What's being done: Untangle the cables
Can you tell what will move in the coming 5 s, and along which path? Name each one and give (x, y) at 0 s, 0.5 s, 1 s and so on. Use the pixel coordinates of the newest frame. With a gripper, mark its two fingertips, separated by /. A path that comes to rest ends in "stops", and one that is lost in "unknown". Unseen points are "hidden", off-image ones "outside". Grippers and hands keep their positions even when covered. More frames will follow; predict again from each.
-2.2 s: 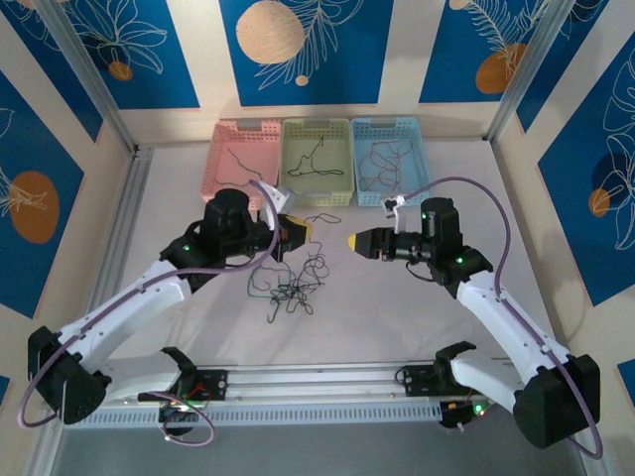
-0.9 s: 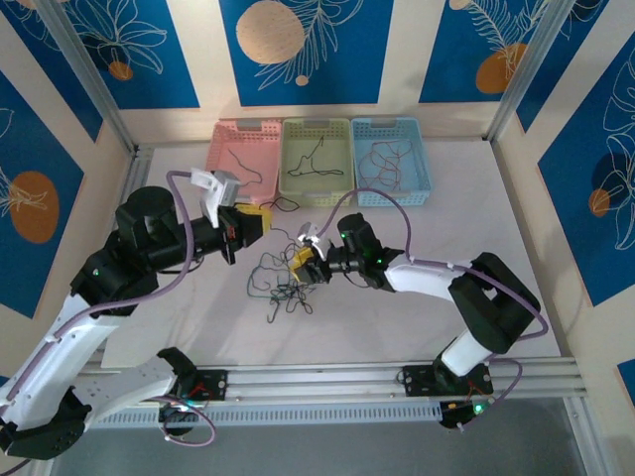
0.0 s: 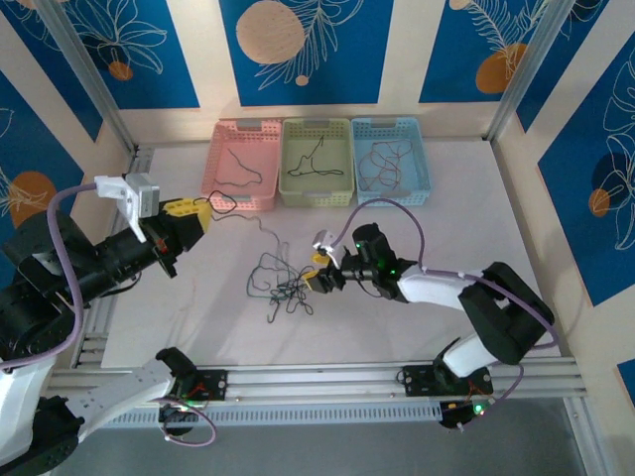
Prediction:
long black cable: (253, 232) (218, 234) (177, 235) (214, 174) (282, 138) (286, 141) (299, 139) (310, 138) (314, 139) (313, 168) (315, 172)
black cable with hooked end: (300, 286) (308, 278) (318, 271) (322, 268) (323, 268) (323, 269) (323, 269) (323, 269) (323, 269) (323, 269) (330, 262)
robot's left gripper: (212, 205)/(212, 205) (206, 206)/(206, 206) (152, 199)/(153, 199) (211, 138)/(212, 138) (278, 84)/(279, 84) (289, 73)/(290, 73) (301, 74)/(302, 74) (304, 75)/(305, 75) (306, 67)/(306, 67) (307, 120)/(320, 121) (286, 149)/(306, 151)
robot's right gripper: (304, 276)/(311, 260) (295, 261)/(297, 257) (335, 243)/(335, 243) (342, 242)/(342, 242) stops

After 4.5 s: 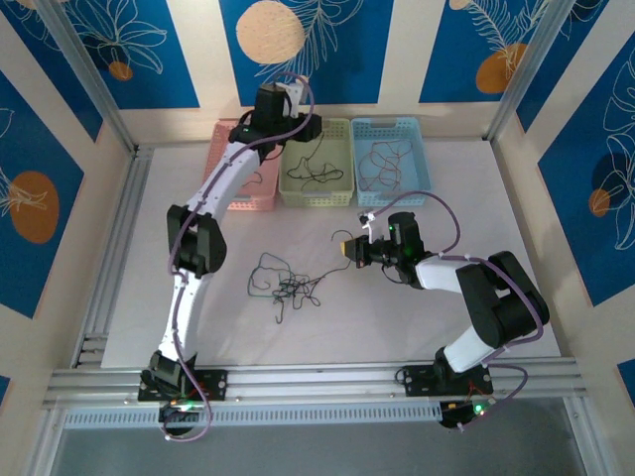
black cable with hooked end: (323, 269) (330, 262) (336, 255) (348, 265) (355, 271) stops
short black cable: (286, 299) (290, 297) (295, 295) (299, 293) (302, 293) (302, 293) (302, 293) (302, 293) (302, 292) (303, 292) (308, 292)
green cable: (270, 279) (272, 278) (274, 277) (278, 277) (281, 278) stops
thin wavy black cable: (285, 287) (287, 283) (290, 279) (294, 277) (297, 277) stops
short black cable: (301, 291) (303, 285) (305, 280) (310, 277) (313, 276) (313, 276) (314, 277) (314, 277) (314, 276) (314, 272) (313, 271)
robot's left gripper: (307, 121)/(320, 122) (285, 149)/(305, 151) (259, 258)/(280, 260) (266, 277)/(285, 277) (290, 256)/(306, 262) (289, 264)/(305, 271) (289, 264)/(306, 272) (288, 269)/(303, 277) (289, 273)/(304, 280) (292, 268)/(304, 275) (296, 267)/(305, 272)
robot's right gripper: (341, 244)/(342, 244) (342, 243)/(343, 243) (356, 223)/(356, 223) (383, 255)/(384, 255) (385, 250)/(386, 250) stops

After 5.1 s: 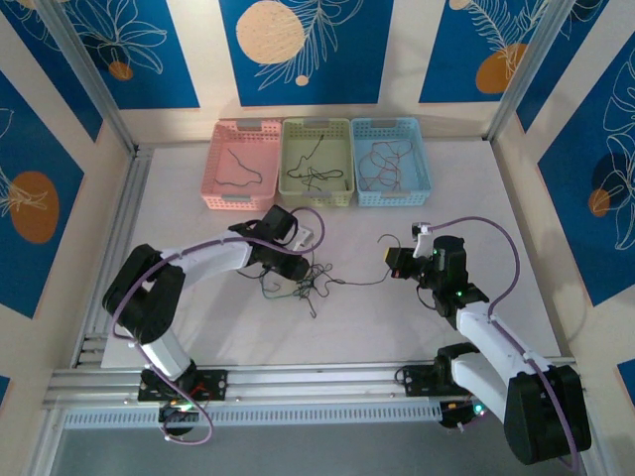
black cable with hooked end: (356, 269) (356, 269) (354, 255) (363, 254) (379, 268) stops
short black cable: (309, 292) (310, 293) (315, 279) (325, 257) (331, 273) (331, 274) (331, 275) (330, 276) (325, 275) (313, 275) (303, 278)
green cable: (284, 279) (284, 279) (280, 262) (272, 269) (317, 293) stops
thin wavy black cable: (300, 276) (300, 276) (288, 262) (284, 269) (328, 288) stops
short black cable: (313, 271) (312, 272) (296, 255) (293, 266) (341, 283) stops
robot's left gripper: (297, 268)/(305, 272) (297, 273)/(301, 275) (281, 255)/(281, 255) (207, 236)/(208, 236) (239, 251)/(246, 252) (311, 266)/(327, 272) (299, 286)/(319, 291) (307, 287)/(323, 288) (311, 284)/(312, 284) (290, 292)/(291, 293) (280, 310)/(281, 310)
robot's right gripper: (387, 250)/(388, 250) (387, 250)/(388, 250) (390, 247)/(391, 247) (422, 248)/(423, 248) (411, 249)/(411, 249) (404, 250)/(405, 250) (404, 250)/(405, 250) (404, 249)/(405, 250) (404, 249)/(405, 249) (409, 248)/(409, 248) (410, 248)/(411, 248)

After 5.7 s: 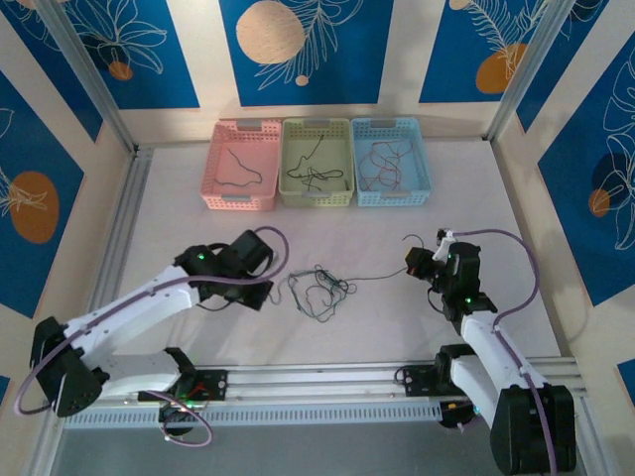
black cable with hooked end: (375, 267) (375, 262) (382, 259) (384, 256) (382, 255) (380, 254) (364, 237) (345, 210) (329, 162) (317, 147) (313, 163)
short black cable: (289, 282) (243, 228) (274, 177) (308, 157) (314, 163) (319, 169) stops
robot's left gripper: (260, 294)/(260, 294) (183, 246)/(184, 247) (255, 193)/(256, 193) (302, 152)/(302, 152) (297, 158)/(315, 157) (260, 199)/(280, 199) (222, 257)/(244, 261) (221, 269)/(243, 275) (224, 270)/(246, 277) stops
robot's right gripper: (410, 250)/(410, 250) (416, 250)/(416, 250) (414, 252)/(414, 252) (411, 254)/(411, 254) (409, 255)/(409, 256) (404, 246)/(405, 247) (375, 233)/(376, 233) (354, 184)/(354, 184) (347, 107)/(347, 107) (329, 96)/(330, 97) (317, 157)/(321, 159)

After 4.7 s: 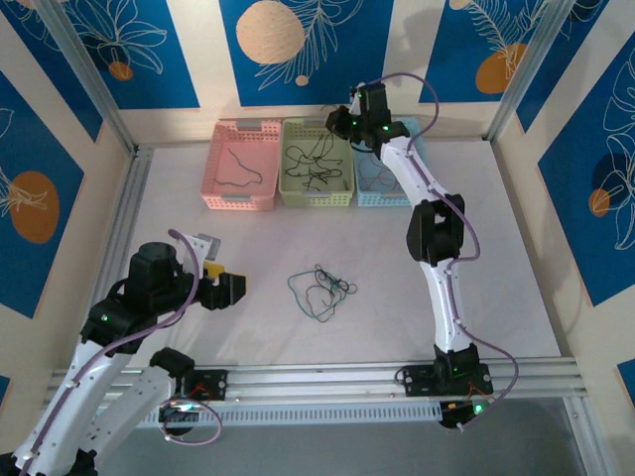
black cable with hooked end: (313, 148) (313, 173) stops
green cable: (315, 294) (315, 294) (315, 294) (315, 294) (315, 294) (315, 294) (314, 294) (313, 294) (314, 291) (319, 276) (322, 268)
thin wavy black cable: (326, 292) (326, 292) (326, 292) (326, 292) (326, 292) (326, 292) (325, 292) (324, 292) (324, 288) (326, 271) (327, 261)
short black cable: (339, 287) (339, 287) (339, 287) (339, 287) (339, 287) (339, 287) (338, 286) (336, 286) (336, 282) (338, 266) (340, 257)
robot's left gripper: (225, 269)/(247, 277) (226, 269)/(248, 277) (226, 269)/(249, 277) (230, 271)/(252, 276) (231, 272)/(253, 274) (231, 272)/(253, 274) (231, 271)/(253, 273) (231, 274)/(252, 273) (233, 273)/(255, 271) (251, 276)/(269, 272) (285, 273)/(305, 276)
robot's right gripper: (326, 122)/(326, 122) (313, 170)/(322, 174) (332, 153)/(345, 156) (342, 259)/(353, 259) (332, 283)/(342, 280) (336, 289)/(344, 286) (332, 292)/(342, 288) (336, 291)/(342, 288) (340, 285)/(340, 285) (347, 263)/(347, 263) (349, 265)/(349, 265)

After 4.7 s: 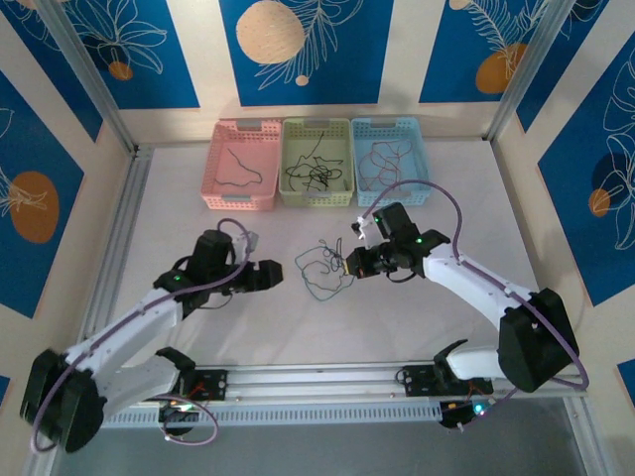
green cable: (321, 271) (322, 269) (321, 267) (294, 256) (236, 245) (206, 244) (176, 245) (145, 245) (113, 239) (103, 236) (147, 239)
thin wavy black cable: (326, 264) (327, 262) (327, 261) (315, 250) (288, 234) (292, 232) (292, 233) (269, 237) (239, 236) (197, 241) (178, 254)
short black cable: (338, 259) (340, 257) (341, 257) (351, 251) (367, 246) (381, 245) (392, 245) (392, 246) (393, 244) (395, 243) (387, 226)
robot's left gripper: (266, 277)/(284, 274) (291, 270)/(310, 273) (306, 256)/(312, 258) (279, 245)/(279, 245) (211, 238)/(212, 238) (185, 241)/(187, 241) (135, 237)/(137, 237) (105, 239)/(107, 239) (80, 237)/(82, 237) (52, 236)/(54, 236) (125, 239)/(127, 239)
robot's right gripper: (348, 267)/(348, 267) (349, 265)/(349, 265) (350, 267)/(350, 267) (363, 263)/(363, 263) (388, 262)/(388, 262) (404, 263)/(404, 263) (410, 263)/(410, 263) (410, 263)/(410, 263) (412, 263)/(412, 263) (414, 263)/(414, 263) (409, 253)/(409, 253)

